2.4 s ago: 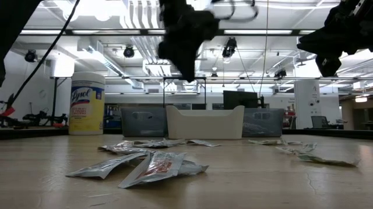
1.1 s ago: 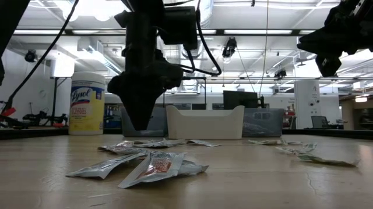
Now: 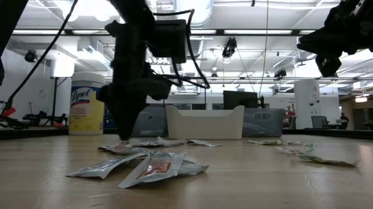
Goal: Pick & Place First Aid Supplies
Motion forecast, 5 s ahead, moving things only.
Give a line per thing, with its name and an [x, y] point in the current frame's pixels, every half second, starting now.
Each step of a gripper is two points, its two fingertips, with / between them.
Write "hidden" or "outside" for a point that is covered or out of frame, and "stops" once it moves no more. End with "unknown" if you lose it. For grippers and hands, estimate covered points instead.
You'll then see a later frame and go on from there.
small white packet: [134, 141] [137, 127] [140, 112] [143, 98] [146, 109] [148, 120] [150, 132] stops
robot's left gripper: [127, 143]/[127, 143] [148, 101]/[148, 101] [161, 53]/[161, 53] [149, 94]/[149, 94] [149, 121]/[149, 121] [148, 120]/[151, 121] [170, 79]/[174, 78] [215, 40]/[218, 38] [250, 49]/[253, 47] [266, 96]/[269, 96] [261, 125]/[263, 127]

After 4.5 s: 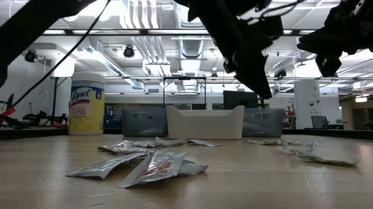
paper-wrapped bandage: [264, 142] [264, 142] [260, 142] [238, 142] [221, 143] [222, 143] [224, 143] [224, 123] [215, 103] [176, 101] [146, 105]
paper-wrapped bandage: [283, 141] [283, 141] [279, 140] [263, 138] [263, 142] stops
robot's left gripper: [266, 96]/[269, 96] [261, 125]/[263, 127] [253, 139]/[255, 142] [221, 145]/[222, 147] [232, 123]/[234, 123] [224, 140]/[225, 142] [227, 145]/[229, 147] [230, 148]/[230, 148] [212, 89]/[212, 89] [172, 65]/[172, 65] [148, 102]/[148, 102]

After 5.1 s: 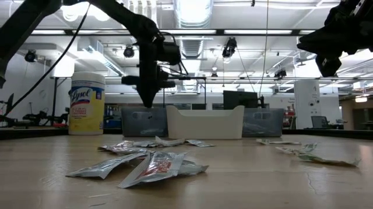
paper-wrapped bandage: [146, 110] [149, 128] stops
paper-wrapped bandage: [263, 142] [263, 142] [263, 142] [263, 142] [263, 142] [263, 142] [263, 142] [263, 142] [263, 142] [253, 142] [242, 142]
robot's left gripper: [148, 108]/[149, 108] [148, 117]/[151, 118] [195, 77]/[198, 75] [236, 48]/[239, 46] [250, 90]/[254, 88] [268, 117]/[272, 117] [246, 143]/[249, 145] [261, 107]/[265, 106] [262, 125]/[266, 126] [245, 144]/[248, 146] [235, 124]/[238, 124]

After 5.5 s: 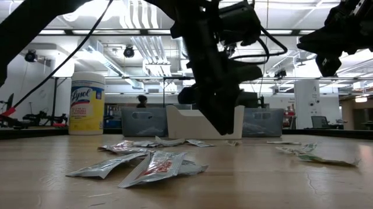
paper-wrapped bandage: [232, 143] [230, 143] [228, 143] [228, 142] [233, 94] [189, 80] [157, 97] [148, 116] [148, 126] [148, 129] [148, 129]
robot's left gripper: [225, 135]/[230, 134] [225, 140]/[231, 139] [217, 152]/[223, 153] [225, 151]/[225, 151] [238, 103]/[238, 103] [186, 62]/[186, 62] [155, 94]/[155, 94] [147, 120]/[147, 120] [153, 115]/[156, 116] [169, 62]/[172, 60] [181, 32]/[184, 29]

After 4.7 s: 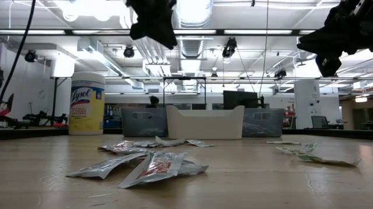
robot's left gripper: [173, 48]/[176, 46] [185, 25]/[187, 22] [150, 23]/[150, 23] [106, 35]/[106, 34] [85, 41]/[85, 41] [85, 63]/[85, 63] [85, 67]/[85, 67] stops
robot's right gripper: [299, 44]/[297, 48] [299, 44]/[297, 48] [298, 44]/[297, 48] [298, 44]/[297, 48] [298, 42]/[297, 47] outside outside [277, 27]/[276, 30] [276, 69]/[275, 70] [284, 101]/[279, 99] [285, 118]/[276, 117]

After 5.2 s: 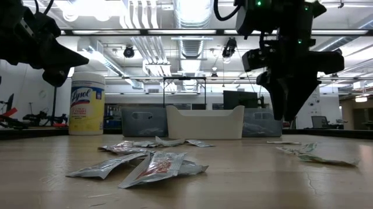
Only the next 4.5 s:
flat paper-wrapped bandage: [284, 143] [284, 143] [284, 143] [284, 142] [284, 141] [269, 121] [235, 94] [195, 70] [163, 63] [152, 75]
robot's left gripper: [84, 69]/[84, 69] [84, 69]/[84, 69] [85, 69]/[85, 69] [85, 69]/[85, 69] [86, 66]/[86, 66] [86, 65]/[86, 65] [86, 65]/[86, 65] [87, 66]/[87, 66] [94, 59]/[94, 59] [95, 54]/[95, 54]
robot's right gripper: [288, 120]/[279, 119] [283, 133]/[278, 131] [292, 140]/[288, 138] [293, 150]/[290, 147] [290, 142]/[289, 141] [284, 131]/[284, 131] [205, 59]/[205, 59] [179, 38]/[179, 38] [164, 62]/[164, 62] [157, 91]/[157, 91]

